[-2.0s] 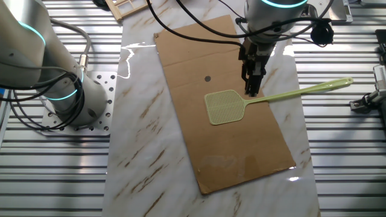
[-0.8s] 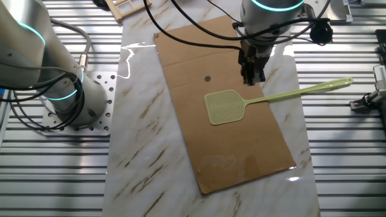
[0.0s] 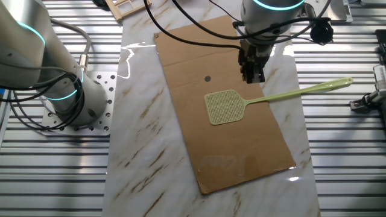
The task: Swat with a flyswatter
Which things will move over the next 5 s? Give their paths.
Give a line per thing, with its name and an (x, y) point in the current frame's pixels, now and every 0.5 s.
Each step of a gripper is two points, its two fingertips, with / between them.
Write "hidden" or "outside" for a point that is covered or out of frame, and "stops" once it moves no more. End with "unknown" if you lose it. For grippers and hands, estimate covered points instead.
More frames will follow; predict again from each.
gripper: (246, 78)/(246, 78) (246, 78)/(246, 78) (246, 78)/(246, 78) (246, 78)/(246, 78) (246, 78)/(246, 78) (246, 78)/(246, 78) (246, 78)/(246, 78) (246, 78)/(246, 78) (246, 78)/(246, 78) (246, 78)/(246, 78) (259, 76)/(259, 76)

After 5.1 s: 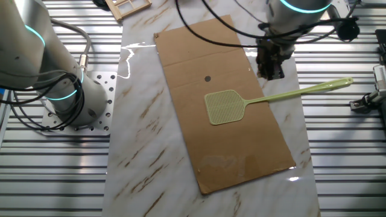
gripper: (260, 76)/(260, 76) (271, 81)/(271, 81) (281, 99)/(281, 99) (287, 98)/(287, 98) (293, 92)/(295, 97) (296, 89)/(299, 95) (302, 90)/(304, 95) (305, 88)/(308, 94) (305, 87)/(308, 95) (304, 85)/(308, 96) (304, 87)/(307, 93)

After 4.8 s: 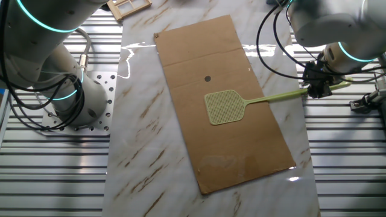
green plastic flyswatter: (275, 99) (275, 98) (275, 93) (275, 83) (275, 78) (273, 78) (273, 78) (272, 73) (269, 72) (267, 74) (267, 75)
gripper: (304, 87)/(307, 94) (305, 89)/(306, 91) (306, 81)/(307, 84) (305, 72)/(306, 75) (305, 72)/(306, 75) (305, 72)/(306, 75) (305, 72)/(306, 74) (303, 66)/(303, 69) (299, 66)/(300, 69) (294, 69)/(295, 72) (294, 69)/(295, 71)

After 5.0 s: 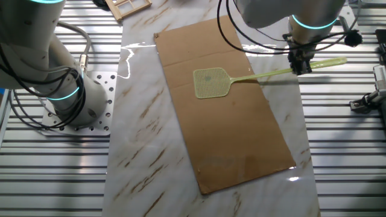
green plastic flyswatter: (267, 75) (264, 71) (264, 71) (264, 71) (265, 72) (266, 74) (266, 76) (269, 83) (271, 89) (272, 93) (272, 95)
gripper: (294, 69)/(295, 71) (292, 64)/(293, 67) (293, 63)/(294, 65) (292, 63)/(292, 66) (293, 67)/(294, 70) (294, 69)/(295, 71) (295, 69)/(296, 72) (298, 74)/(299, 77) (302, 81)/(303, 83) (303, 85)/(305, 88) (303, 86)/(304, 89)

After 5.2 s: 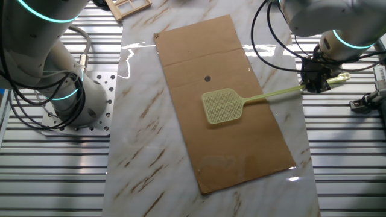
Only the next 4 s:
gripper: (303, 86)/(304, 89) (303, 86)/(304, 89) (303, 86)/(304, 89) (302, 86)/(304, 89) (301, 83)/(305, 91) (299, 77)/(309, 96) (301, 82)/(306, 92) (302, 85)/(304, 90) (303, 95)/(303, 95)

